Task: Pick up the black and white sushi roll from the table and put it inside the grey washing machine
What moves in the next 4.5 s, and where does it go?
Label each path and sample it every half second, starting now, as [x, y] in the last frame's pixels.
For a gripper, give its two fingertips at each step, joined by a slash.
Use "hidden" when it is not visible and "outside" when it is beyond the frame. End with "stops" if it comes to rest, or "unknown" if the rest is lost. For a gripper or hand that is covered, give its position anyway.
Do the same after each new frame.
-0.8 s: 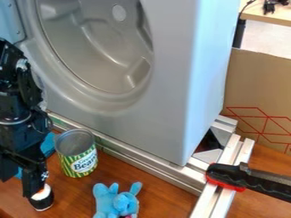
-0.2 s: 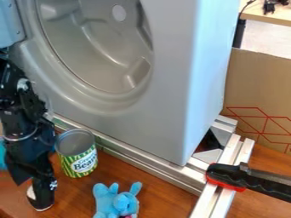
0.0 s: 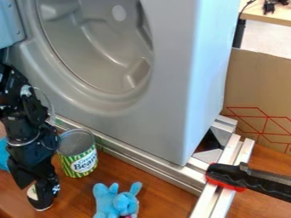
black and white sushi roll: [40, 197] [41, 197] [44, 184] [56, 147] [88, 100] [100, 72] [105, 71] [110, 71] stops
black robot gripper: [22, 188]/[45, 206] [28, 192]/[49, 205] [35, 182]/[53, 191] [47, 147]/[64, 155] [79, 101]/[97, 107] [91, 74]/[108, 80] [95, 74]/[115, 79] [91, 82]/[115, 87] [62, 104]/[88, 108] [23, 149]/[53, 158]

